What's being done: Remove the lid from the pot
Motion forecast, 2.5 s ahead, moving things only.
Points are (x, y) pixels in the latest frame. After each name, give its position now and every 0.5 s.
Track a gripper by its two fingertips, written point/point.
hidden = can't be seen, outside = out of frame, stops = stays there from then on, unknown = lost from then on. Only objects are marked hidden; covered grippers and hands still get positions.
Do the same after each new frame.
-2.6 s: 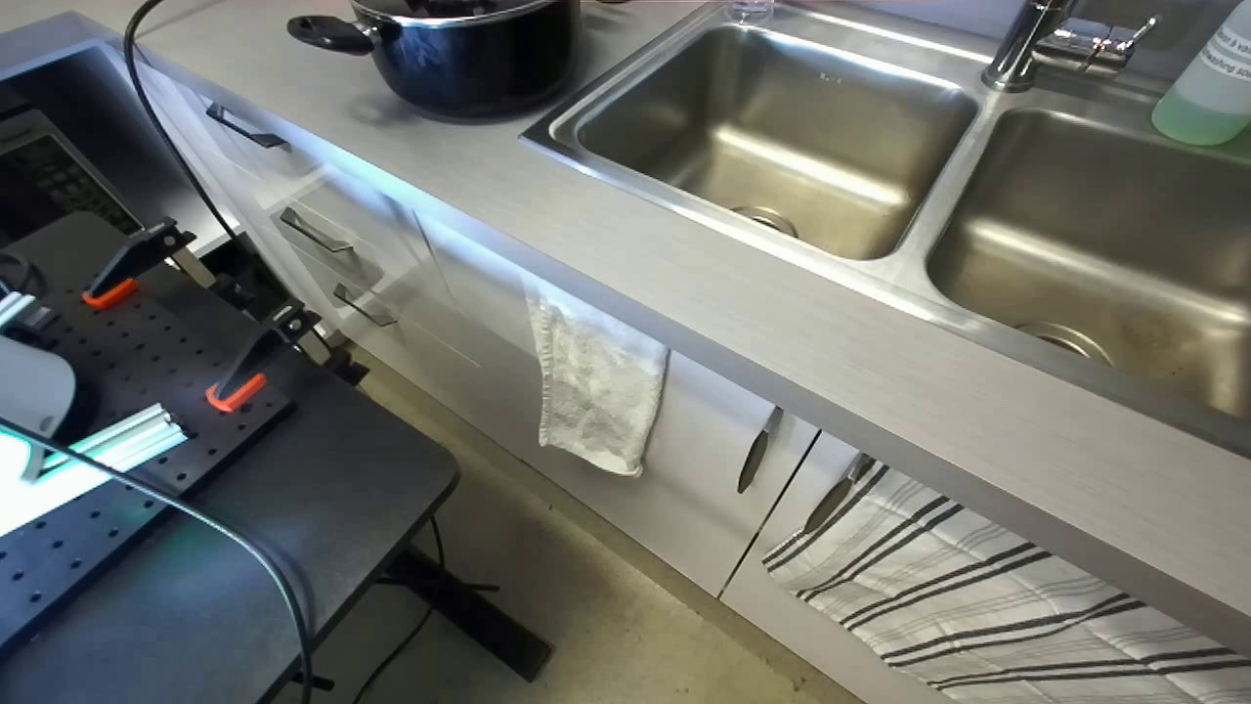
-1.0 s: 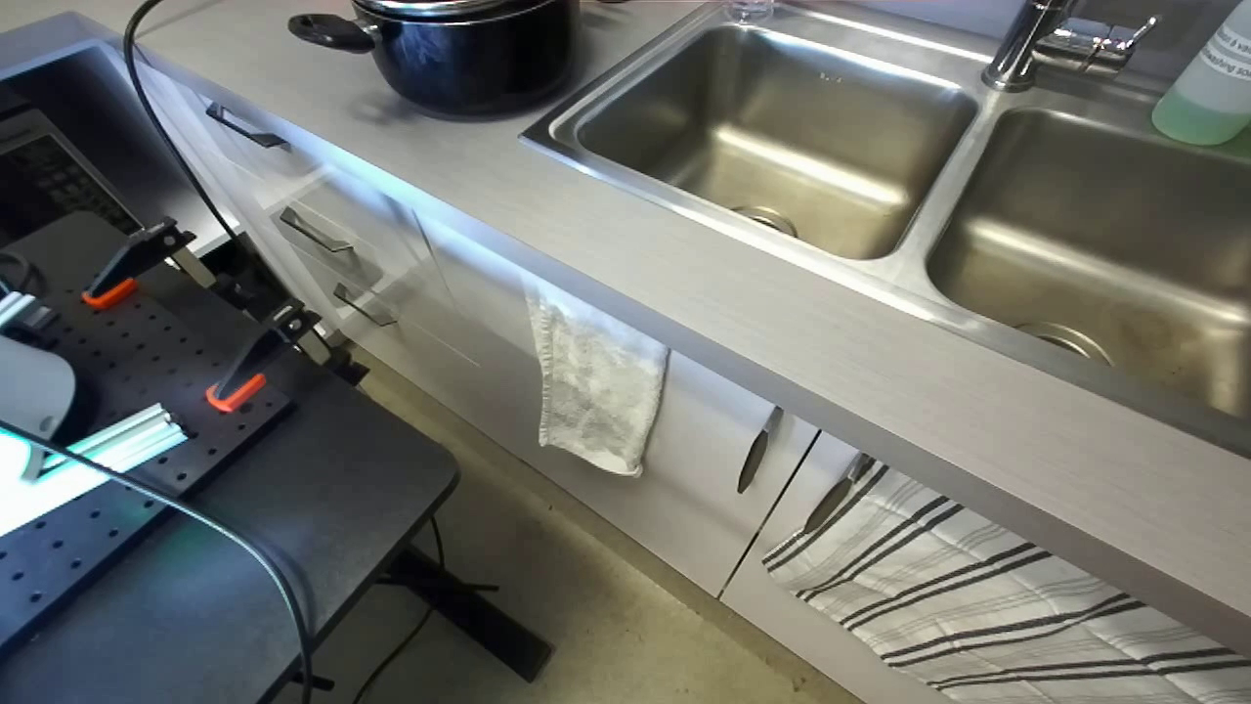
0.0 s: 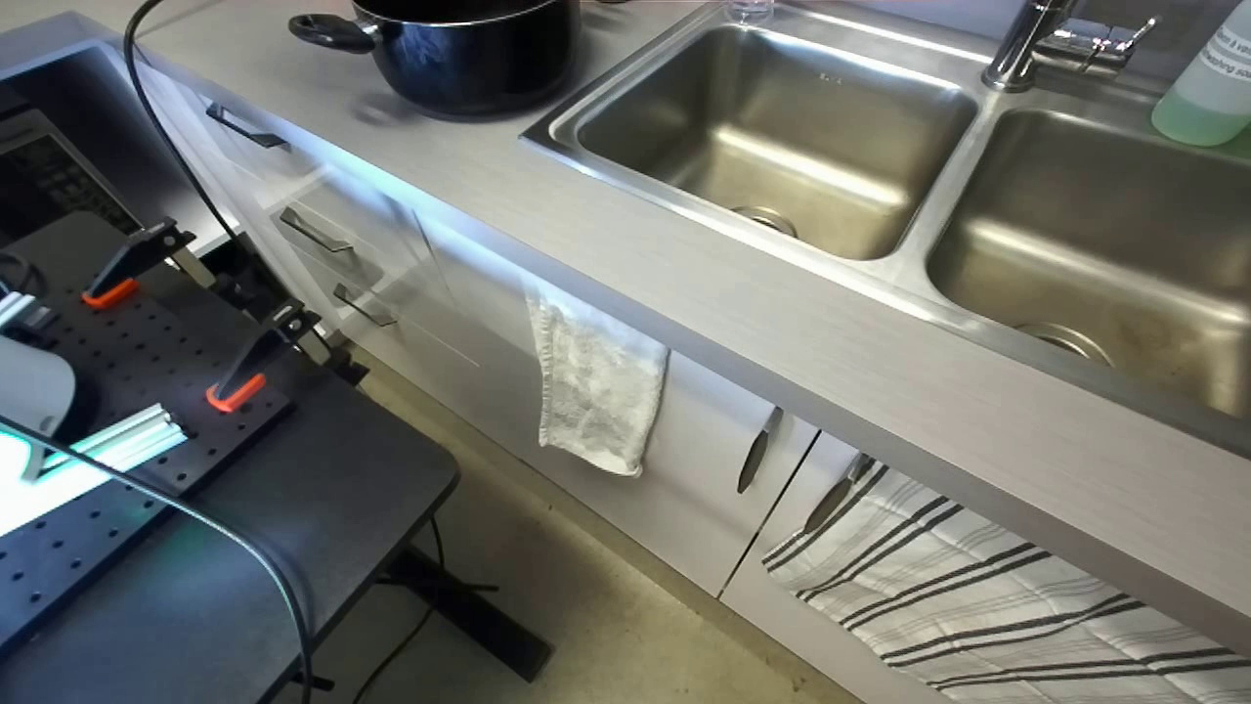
glass pot lid: hidden hidden (190, 10) (252, 43) (276, 45) (279, 39)
robot gripper: outside outside outside (227, 15)/(267, 11) (251, 21)/(290, 15) (256, 16)/(295, 10)

